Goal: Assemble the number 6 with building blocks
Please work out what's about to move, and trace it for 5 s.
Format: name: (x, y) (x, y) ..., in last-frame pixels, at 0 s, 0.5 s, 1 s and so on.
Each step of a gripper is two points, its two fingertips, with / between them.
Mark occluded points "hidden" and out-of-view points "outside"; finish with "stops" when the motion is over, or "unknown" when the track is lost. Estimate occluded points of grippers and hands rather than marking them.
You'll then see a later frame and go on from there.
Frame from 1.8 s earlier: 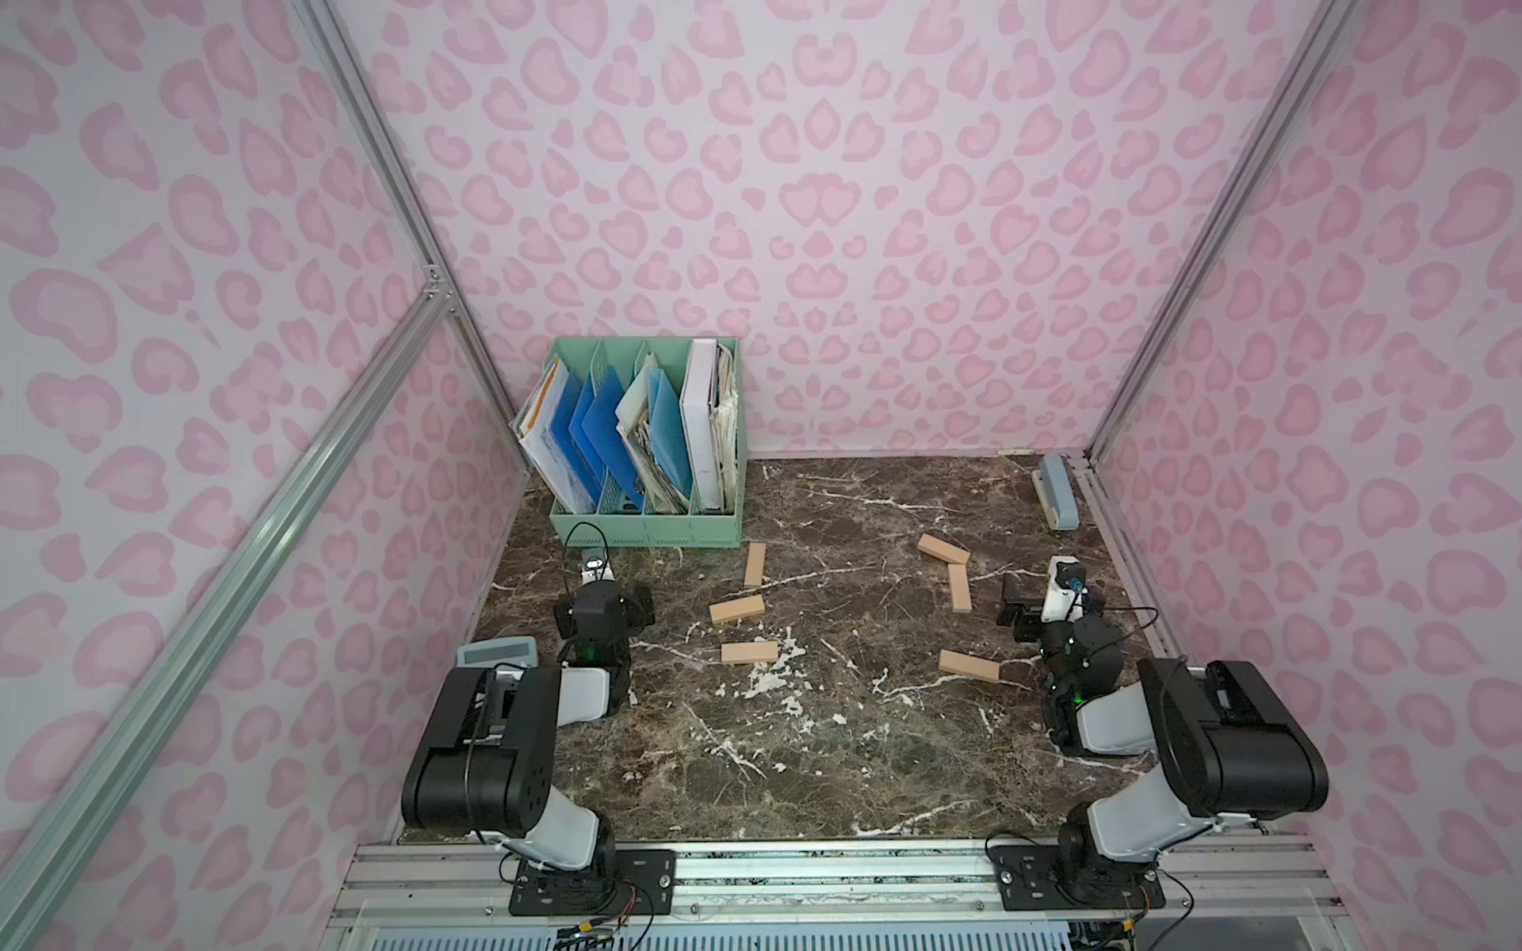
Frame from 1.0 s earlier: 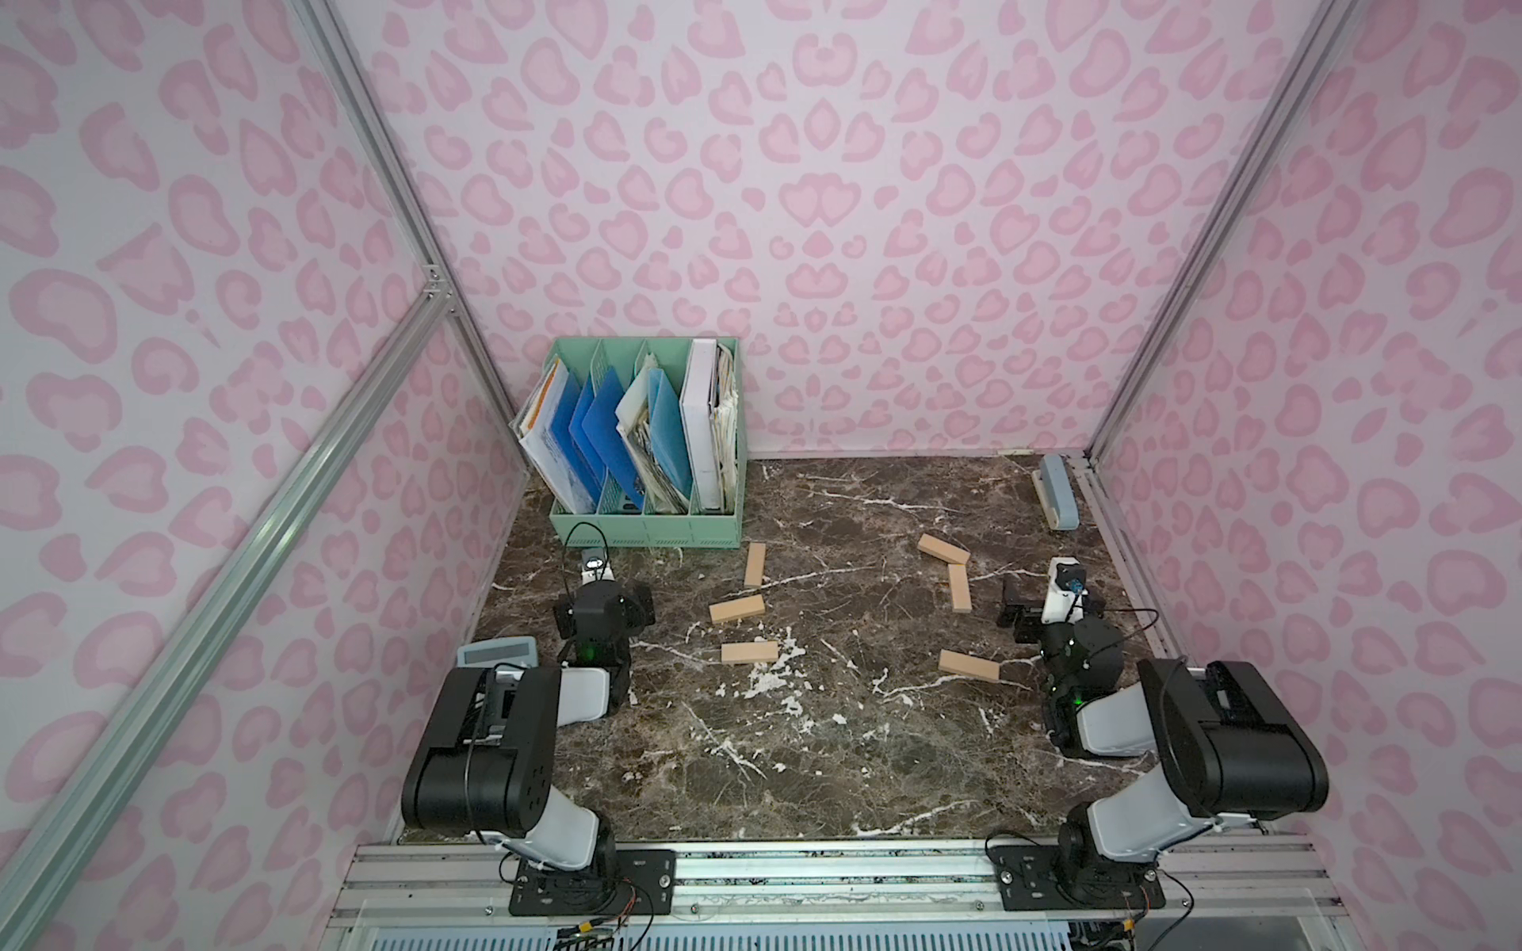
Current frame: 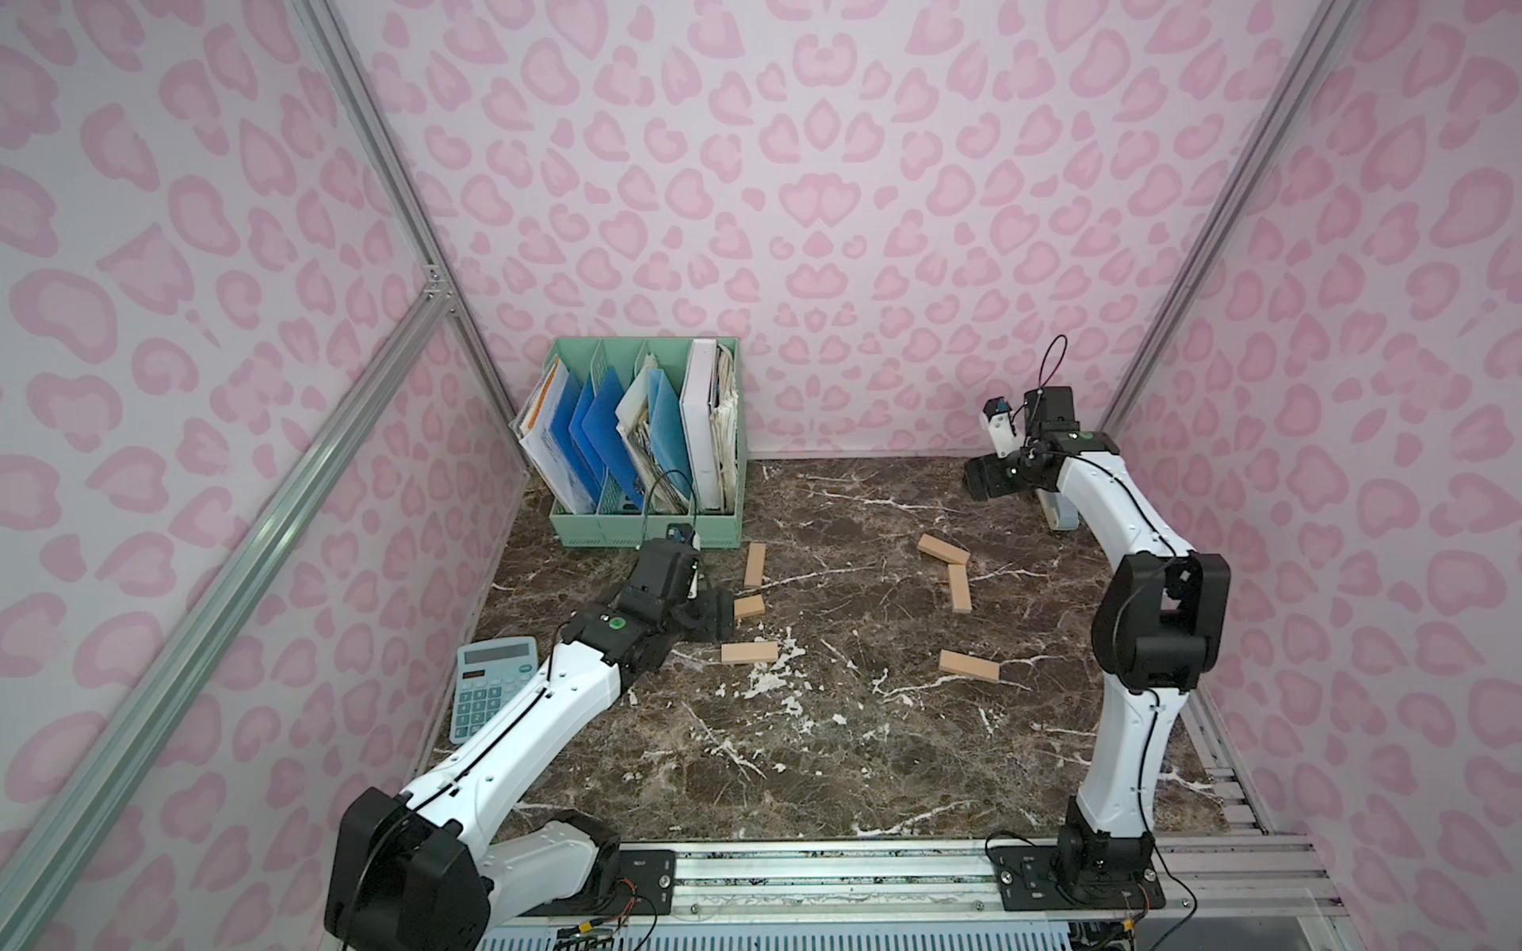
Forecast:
wooden block: (942, 549) (942, 549) (942, 549) (942, 549) (942, 549) hidden (908, 571) (906, 571) (906, 571) (900, 569) (868, 567)
robot's left gripper: (673, 600)/(727, 600) (687, 612)/(743, 617) (690, 623)/(745, 629) (691, 621)/(745, 628) (690, 621)/(744, 627) (685, 629)/(740, 634) (679, 634)/(735, 638) (676, 639)/(732, 642) (673, 636)/(729, 638) stops
robot's right gripper: (964, 484)/(1010, 472) (937, 535)/(970, 517) (931, 552)/(957, 528) (935, 562)/(957, 541) (931, 558)/(949, 542) (916, 566)/(928, 553) (860, 574)/(868, 556) (916, 565)/(928, 543) (903, 575)/(914, 553) (904, 573)/(907, 567) (860, 577)/(864, 565)

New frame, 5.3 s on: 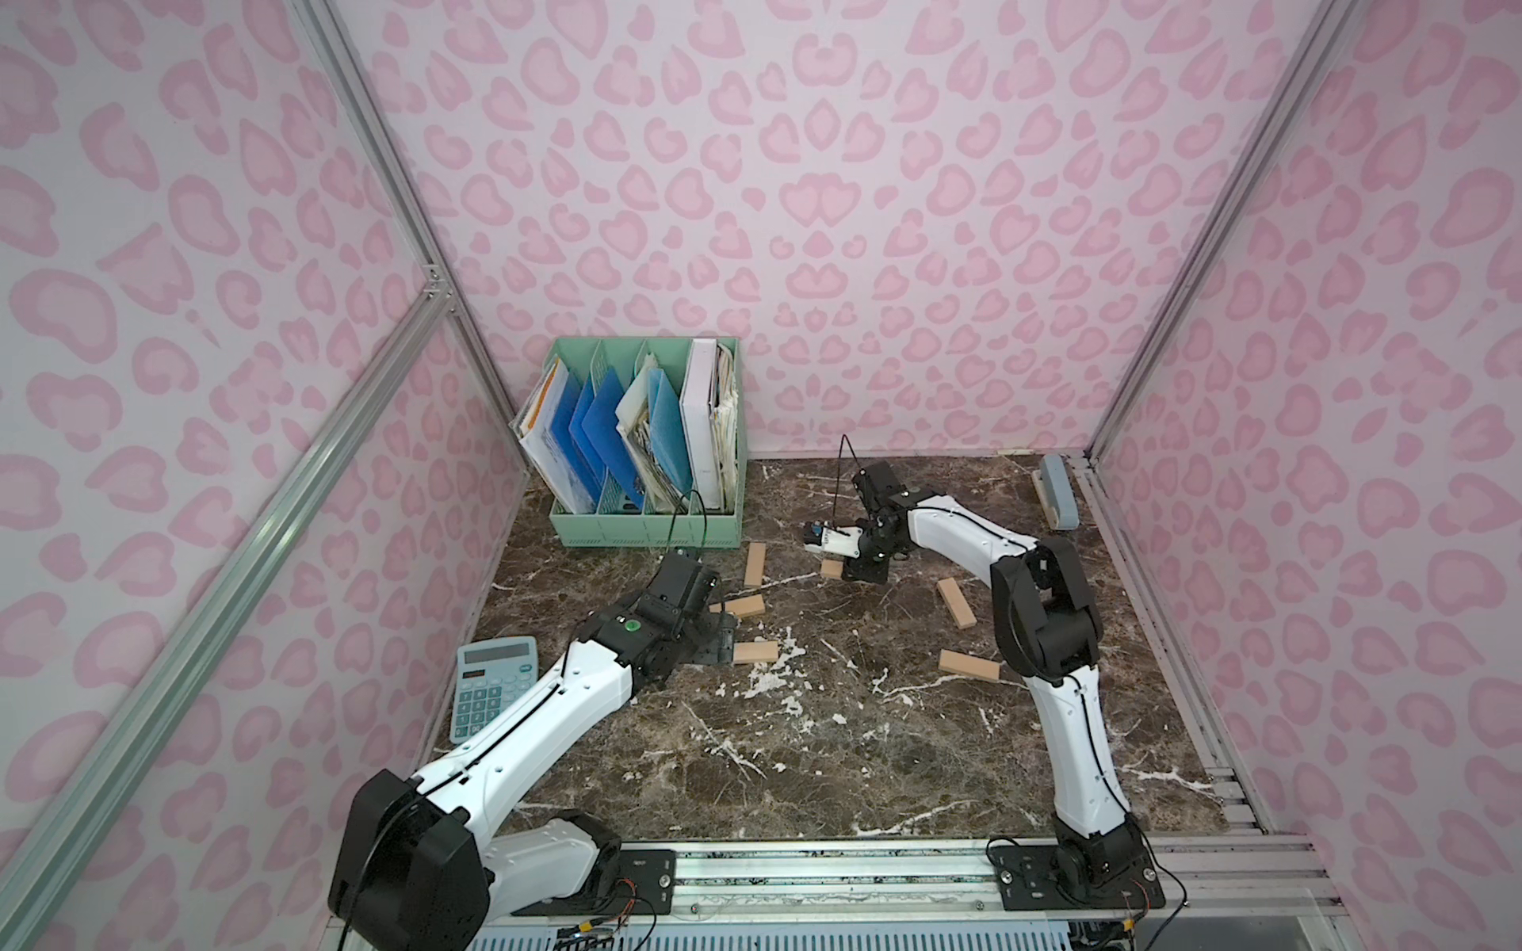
wooden block: (754, 563) (754, 563) (754, 563) (754, 563) (754, 563) (754, 563) (755, 568) (767, 582) (794, 594) stops
robot's left gripper: (668, 630)/(725, 631) (662, 636)/(718, 635) (661, 628)/(722, 627) (705, 587)/(754, 584) (740, 573)/(780, 567) (748, 563)/(781, 557) (752, 565)/(765, 563) (766, 592)/(781, 591) (790, 594)/(804, 592) (801, 595)/(815, 594) (803, 596)/(817, 594)
robot's right gripper: (846, 580)/(848, 566) (840, 579)/(840, 565) (846, 585)/(847, 536) (829, 482)/(866, 440) (871, 500)/(916, 479) (886, 506)/(925, 489) (893, 504)/(930, 487) (904, 509)/(948, 491) (917, 521)/(963, 501) stops

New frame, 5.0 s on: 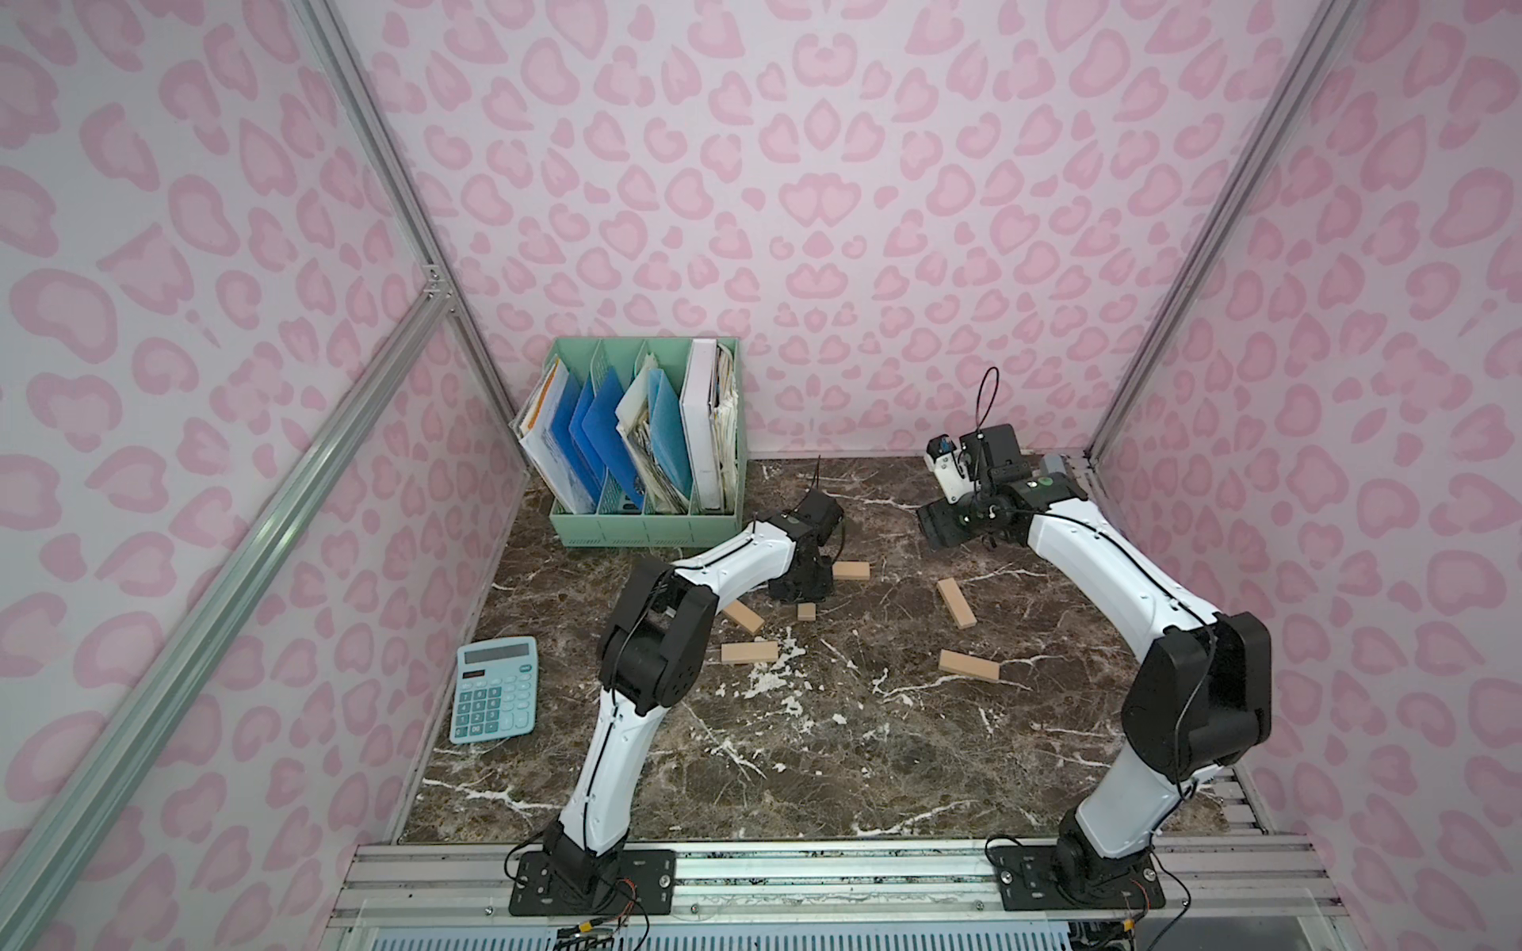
robot's left gripper: (803, 596)/(817, 594) (806, 593)/(820, 592) (802, 588)/(817, 587) (803, 584)/(817, 583) (804, 584)/(818, 583) (805, 584)/(819, 583) (800, 585)/(827, 583) (775, 562)/(807, 558) (726, 564)/(757, 557) (706, 576)/(736, 567) (698, 583)/(727, 574)
robot's right gripper: (922, 527)/(968, 508) (924, 535)/(970, 515) (924, 537)/(970, 518) (921, 532)/(966, 513) (920, 531)/(965, 512) (920, 531)/(965, 512) (918, 532)/(969, 509) (944, 586)/(994, 569) (934, 605)/(969, 593) (917, 613)/(938, 605) (898, 617)/(925, 598)

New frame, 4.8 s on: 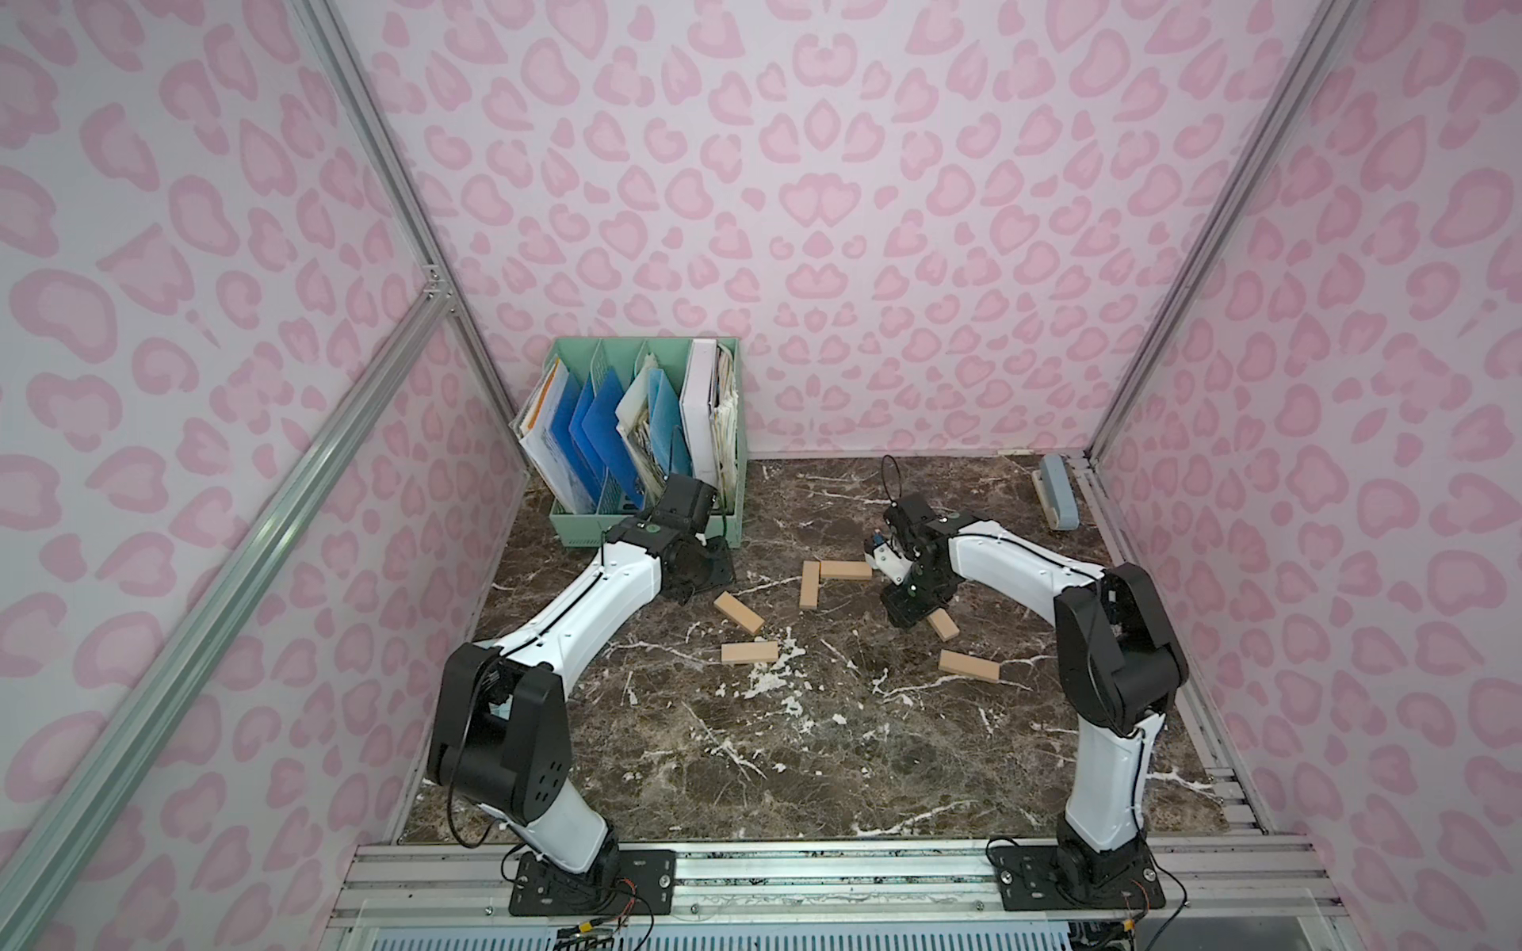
wooden block: (937, 618) hidden (935, 618) hidden (851, 630) (849, 621) stops
robot's right gripper: (893, 623)/(915, 608) (928, 635)/(956, 619) (926, 630)/(947, 618) (902, 635)/(914, 625) (862, 644)/(868, 628) (868, 633)/(870, 615) (852, 636)/(852, 619) stops

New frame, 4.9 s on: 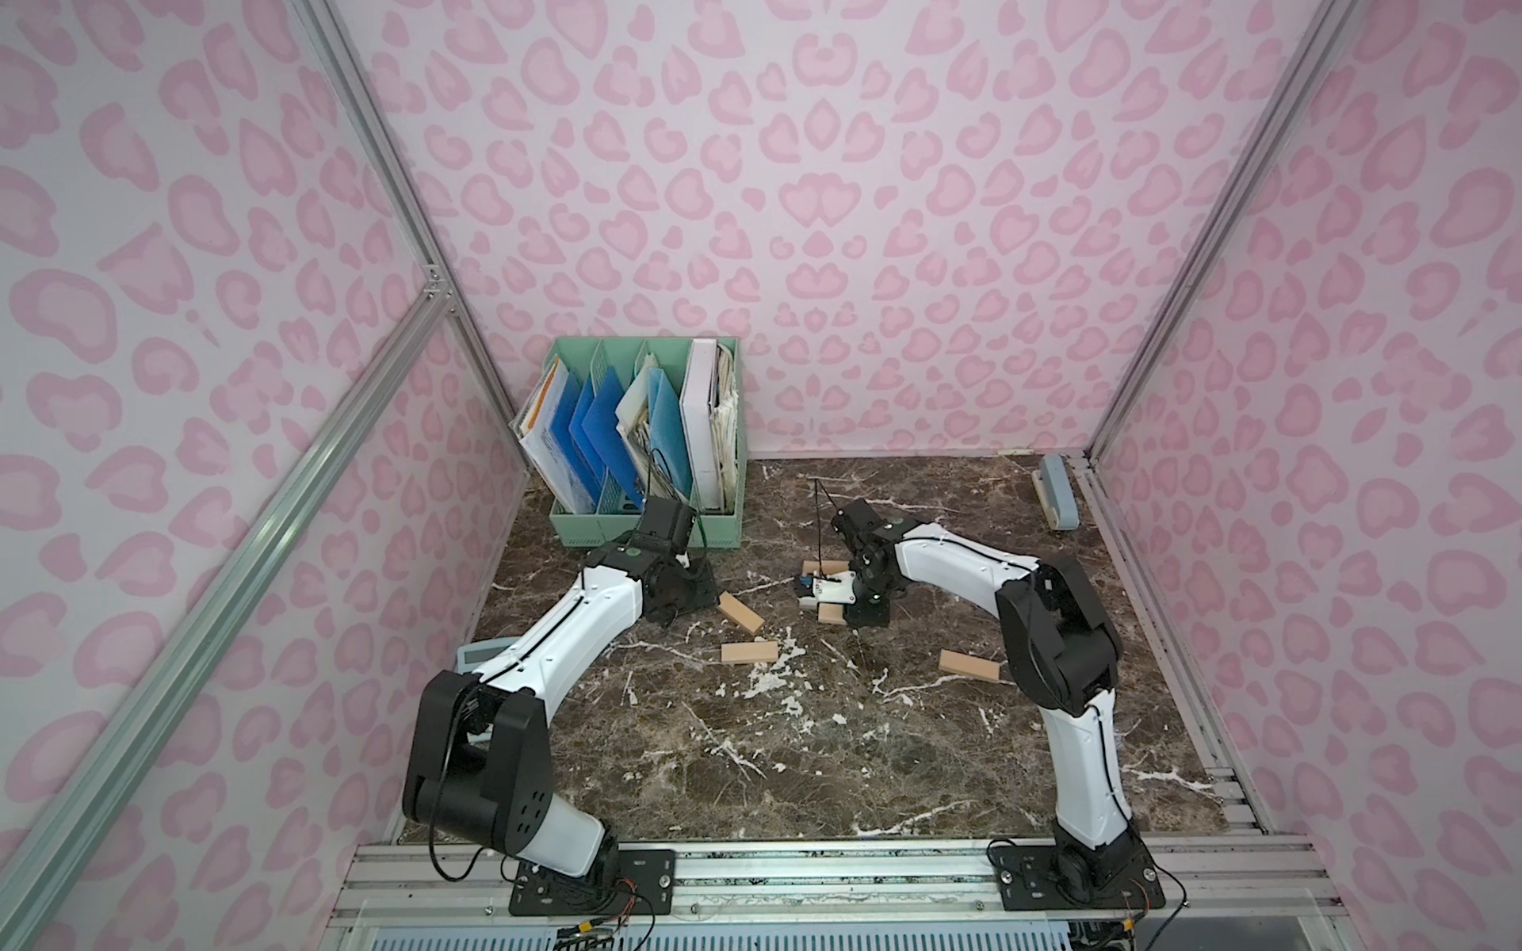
robot's right gripper: (853, 626)/(853, 610) (851, 626)/(852, 610) (851, 626)/(851, 610) (850, 628)/(851, 609) (850, 634)/(852, 581) (882, 479)/(937, 444) (959, 662)/(1003, 624) (977, 686)/(998, 645) (965, 675)/(983, 638) (967, 678)/(981, 650) (960, 680)/(973, 653)

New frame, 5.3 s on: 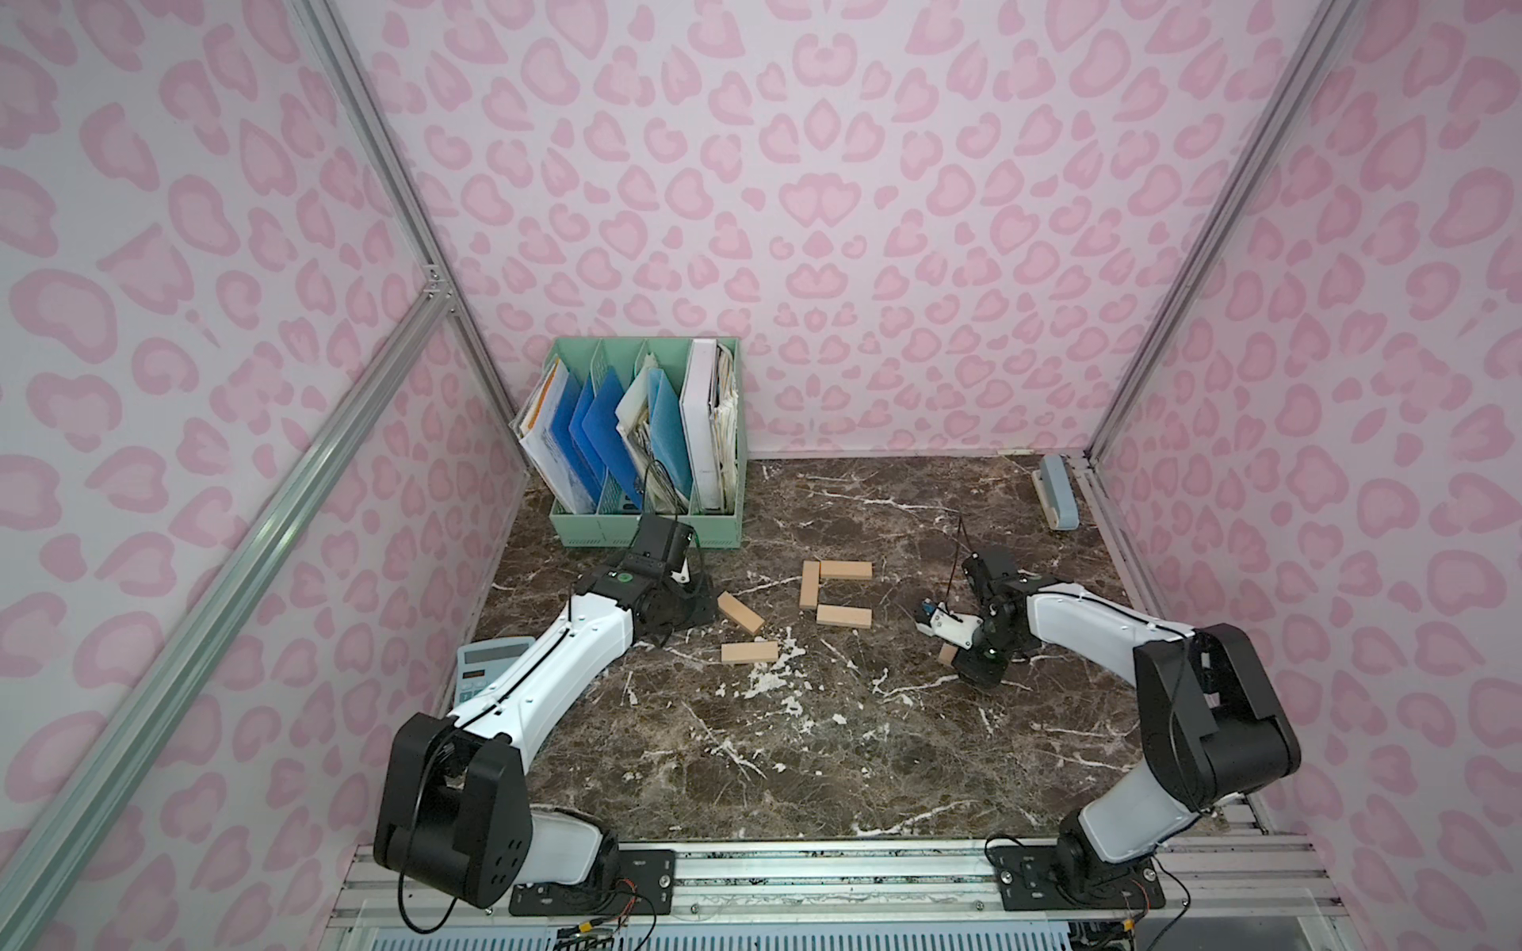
wooden block: (966, 661) (942, 656) (911, 625) (892, 657) (879, 667) (863, 661) stops
robot's right gripper: (964, 679)/(975, 657) (943, 671)/(949, 658) (899, 633)/(910, 622) (881, 656)/(898, 649) (868, 672)/(886, 670) (854, 664)/(872, 663) stops

